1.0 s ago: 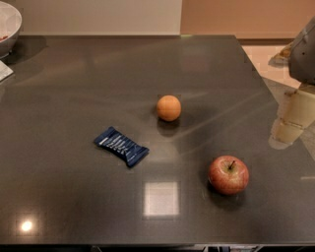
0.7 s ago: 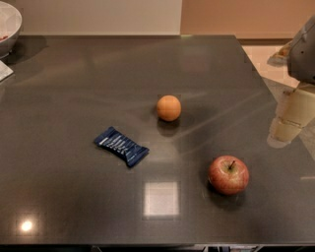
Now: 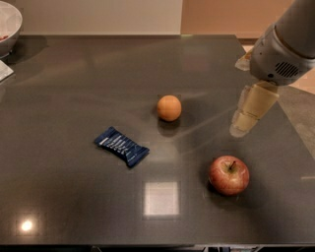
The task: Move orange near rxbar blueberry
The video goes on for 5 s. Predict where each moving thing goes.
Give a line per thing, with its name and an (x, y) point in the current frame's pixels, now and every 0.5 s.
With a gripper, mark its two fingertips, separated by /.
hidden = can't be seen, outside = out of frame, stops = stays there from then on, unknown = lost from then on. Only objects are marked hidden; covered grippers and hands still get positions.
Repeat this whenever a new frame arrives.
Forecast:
orange: (169, 108) (169, 108) (169, 108) (169, 108) (169, 108) (169, 108) (169, 108) (166, 108) (156, 113) (146, 121) (141, 124)
robot gripper: (237, 132)/(239, 65) (210, 130)/(214, 69) (187, 129)/(192, 74) (178, 129)/(184, 78) (173, 130)/(179, 82) (169, 128)/(175, 87) (166, 122)/(170, 98) (164, 121)/(167, 98) (154, 127)/(157, 101) (145, 135)/(147, 109) (141, 138)/(143, 111)

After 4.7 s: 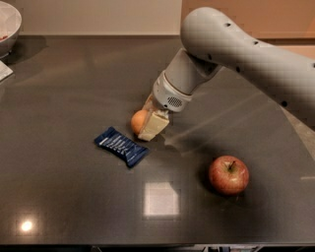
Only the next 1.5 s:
robot gripper: (143, 137)/(145, 110) (140, 139)/(142, 111) (141, 147)/(141, 106) (143, 155)/(141, 100)

